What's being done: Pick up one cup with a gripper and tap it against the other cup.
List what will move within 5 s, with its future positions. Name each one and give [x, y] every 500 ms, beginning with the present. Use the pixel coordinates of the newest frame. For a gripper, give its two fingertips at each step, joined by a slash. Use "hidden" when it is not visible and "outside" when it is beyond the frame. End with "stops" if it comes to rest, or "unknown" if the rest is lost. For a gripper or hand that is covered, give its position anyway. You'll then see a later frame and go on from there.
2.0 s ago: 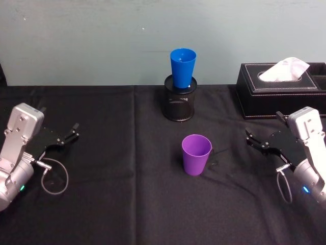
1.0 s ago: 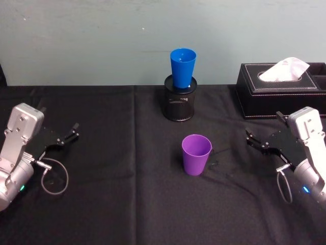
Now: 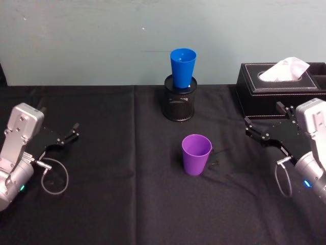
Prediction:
purple plastic cup: [196, 154] [196, 154] [196, 154] [196, 154] [196, 154] [196, 153] [196, 152] [197, 145] [198, 133] [199, 121] [199, 115]
robot's right gripper: [247, 120]/[277, 105] [236, 142]/[263, 123] [217, 173]/[239, 149] [200, 171]/[220, 148] [187, 160]/[208, 139] [182, 155]/[202, 134] [183, 152]/[201, 135] [185, 151]/[200, 136] [186, 145]/[201, 129] [185, 120]/[202, 105] [185, 109]/[202, 93]

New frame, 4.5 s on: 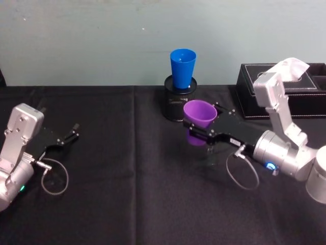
purple plastic cup: [199, 121] [199, 115] [199, 109] [199, 108] [199, 108] [199, 108] [199, 108] [199, 108] [199, 109] [197, 107] [193, 93]
robot's right gripper: [185, 120]/[202, 105] [185, 109]/[202, 93] [185, 107]/[202, 91] [185, 108]/[202, 91] [185, 108]/[202, 92] [185, 108]/[202, 92] [185, 108]/[202, 92] [185, 108]/[202, 92] [185, 108]/[202, 92] [183, 105]/[200, 91] [180, 90]/[196, 78]

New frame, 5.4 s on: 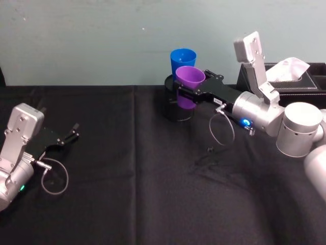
purple plastic cup: [189, 86] [186, 80] [185, 74] stops
robot's right gripper: [176, 82]/[193, 72] [172, 76]/[189, 66] [172, 68]/[189, 59] stops

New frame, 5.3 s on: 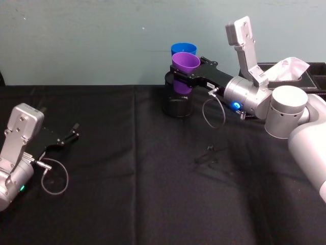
purple plastic cup: [185, 72] [185, 72] [185, 73] [185, 79] [186, 88] [192, 109] [196, 130] [193, 145] [192, 148] stops
robot's right gripper: [172, 68]/[189, 59] [172, 68]/[189, 59] [173, 68]/[189, 59] [172, 76]/[188, 66] [174, 85]/[190, 74] [179, 108]/[194, 94] [184, 130]/[199, 115] [181, 146]/[195, 130] [180, 148]/[194, 133] [179, 150]/[193, 135] [179, 151]/[193, 135]

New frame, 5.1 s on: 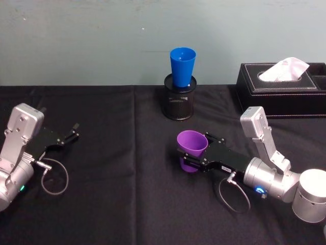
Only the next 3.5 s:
robot's right gripper: [179, 151]/[193, 135] [179, 150]/[193, 135] [178, 152]/[195, 134] [177, 151]/[196, 130] [194, 112]/[219, 95] [227, 112]/[256, 102] stops

